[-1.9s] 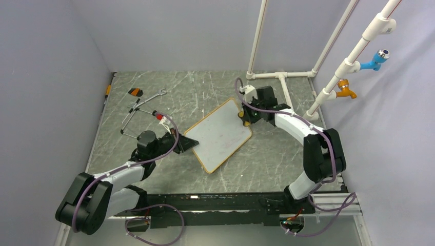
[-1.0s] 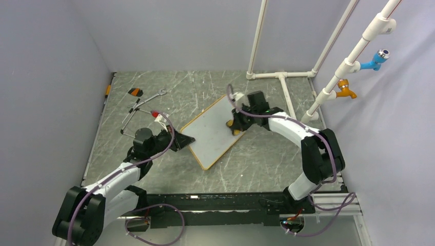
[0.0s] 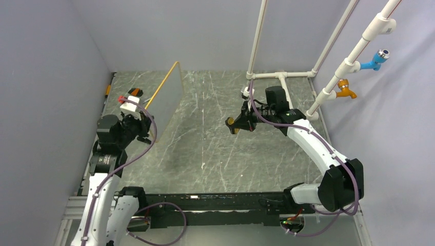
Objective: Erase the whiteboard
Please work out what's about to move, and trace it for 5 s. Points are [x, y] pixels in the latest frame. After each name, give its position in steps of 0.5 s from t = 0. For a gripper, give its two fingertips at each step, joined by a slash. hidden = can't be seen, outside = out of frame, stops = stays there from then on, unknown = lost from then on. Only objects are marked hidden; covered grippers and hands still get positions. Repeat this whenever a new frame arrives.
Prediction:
yellow-framed whiteboard: [164, 102] [149, 103] [149, 104] [148, 105] [149, 107] [150, 108] [144, 106] [140, 105] [138, 105] [136, 105] [134, 104]
wire easel stand with black feet: [139, 121] [139, 121] [139, 121] [139, 121] [139, 121] [139, 120] [134, 118] [131, 117] stops
robot's left gripper: [152, 116]/[153, 116] [137, 116]/[138, 116] [134, 116]/[135, 116] [135, 118]/[136, 118] [136, 119]/[137, 120] [137, 120]/[137, 120] [132, 119]/[133, 119] [130, 119]/[130, 120] [128, 121]/[129, 122] [123, 122]/[127, 123] [117, 123]/[124, 123]

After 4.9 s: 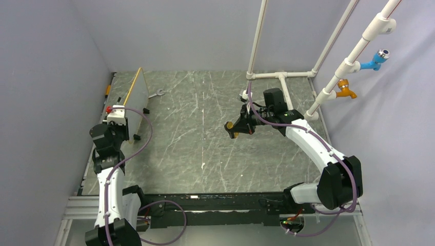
yellow-framed whiteboard: [135, 104] [132, 104] [129, 105] [125, 105] stops
yellow and black eraser: [232, 130] [232, 130] [232, 130] [232, 130] [232, 130] [232, 130] [240, 128] [252, 125] [264, 122] stops
robot's left gripper: [118, 123]/[125, 123] [113, 125]/[122, 124] [109, 127]/[119, 125] [106, 129]/[117, 127] [103, 129]/[115, 126] [91, 127]/[114, 120] [117, 120]/[138, 116] [143, 125]/[161, 127] stops
robot's right gripper: [231, 129]/[231, 129] [231, 129]/[231, 129] [231, 129]/[231, 129] [231, 129]/[231, 129] [231, 129]/[231, 129] [231, 130]/[231, 129] [236, 128]/[237, 128] [253, 125]/[254, 125] [249, 129]/[262, 120] [249, 125]/[262, 118] [247, 125]/[258, 118]

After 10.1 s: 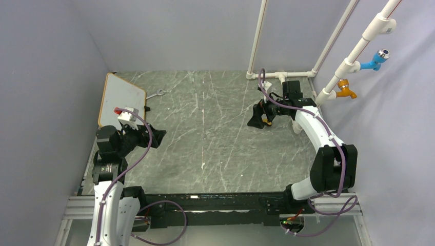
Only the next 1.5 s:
robot's left gripper: [148, 127]/[165, 130] [148, 125]/[164, 126] [138, 120]/[157, 122] [137, 121]/[157, 123]
robot's right gripper: [248, 124]/[257, 113] [256, 114]/[270, 103] [257, 108]/[273, 100] [258, 107]/[274, 100]

